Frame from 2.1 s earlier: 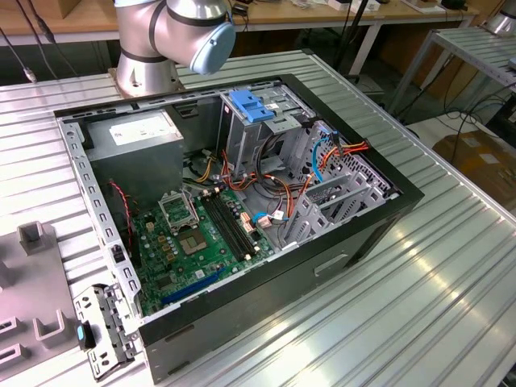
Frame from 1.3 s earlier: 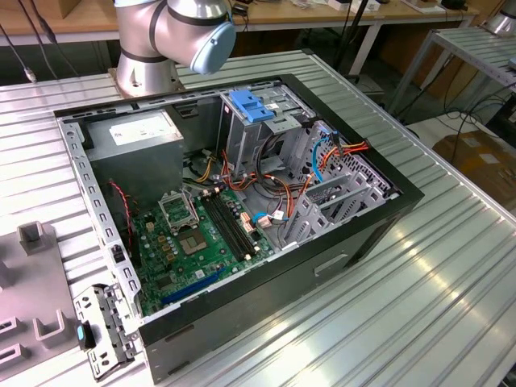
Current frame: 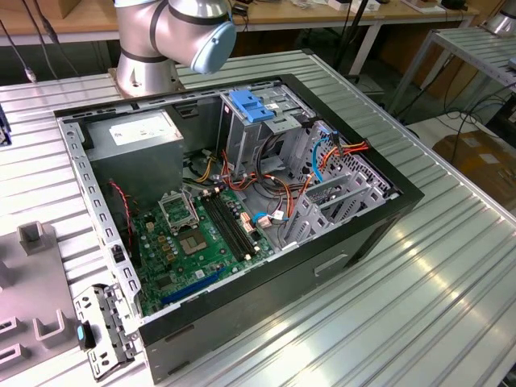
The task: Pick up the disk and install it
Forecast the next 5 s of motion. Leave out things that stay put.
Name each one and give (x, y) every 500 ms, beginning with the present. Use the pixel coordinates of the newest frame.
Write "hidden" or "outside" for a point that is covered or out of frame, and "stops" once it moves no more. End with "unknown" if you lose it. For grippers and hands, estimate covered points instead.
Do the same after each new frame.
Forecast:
hard disk in blue caddy: (3, 127) (5, 120) (7, 113) (8, 107) (10, 100) (11, 93) (13, 87) (14, 83) (16, 80) (17, 78) (19, 75)

